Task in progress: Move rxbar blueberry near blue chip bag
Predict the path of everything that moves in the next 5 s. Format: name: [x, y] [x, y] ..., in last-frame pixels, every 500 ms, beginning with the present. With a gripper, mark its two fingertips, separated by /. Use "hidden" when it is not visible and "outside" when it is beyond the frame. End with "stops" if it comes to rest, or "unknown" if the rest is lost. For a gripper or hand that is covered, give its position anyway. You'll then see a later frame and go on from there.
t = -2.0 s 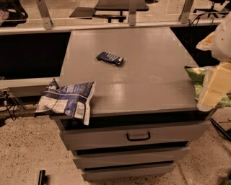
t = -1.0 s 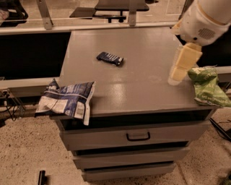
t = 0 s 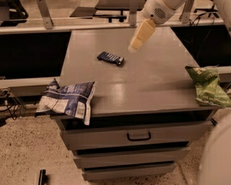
dark blue rxbar blueberry bar: [110, 59] [110, 59] [110, 59] [110, 59] [110, 59] [110, 59] [110, 59] [109, 59] [108, 60] [103, 60] [99, 63]
robot gripper with yellow fingers: [131, 50]/[139, 14] [120, 51]/[129, 24] [113, 58]/[122, 35] [109, 68]/[117, 47] [108, 69]/[117, 48] [108, 68]/[113, 52] [108, 65]/[111, 55] [109, 63]/[111, 56] [108, 64]/[110, 57] [102, 64]/[104, 57] [99, 67]/[101, 59]

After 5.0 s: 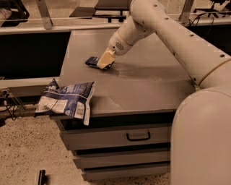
dark blue rxbar blueberry bar: [99, 63] [97, 66] [96, 68] [94, 68] [91, 70] [91, 64] [92, 59] [92, 59] [92, 60] [92, 63] [90, 68]
robot gripper with yellow fingers: [99, 67]/[101, 59] [98, 70]/[99, 63] [97, 71]/[98, 64] [95, 72]/[96, 64] [93, 74]/[93, 65] [94, 68]/[92, 58] [95, 63]/[93, 52] [95, 63]/[92, 53] [95, 63]/[92, 53] [96, 68]/[91, 56] [94, 72]/[88, 60]

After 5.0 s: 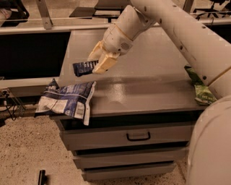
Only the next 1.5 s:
dark blue rxbar blueberry bar: [90, 68] [90, 72] [92, 77] [94, 82]
robot gripper with yellow fingers: [94, 72]/[88, 60] [95, 76]/[89, 64] [99, 80]/[88, 60] [104, 85]/[86, 51]

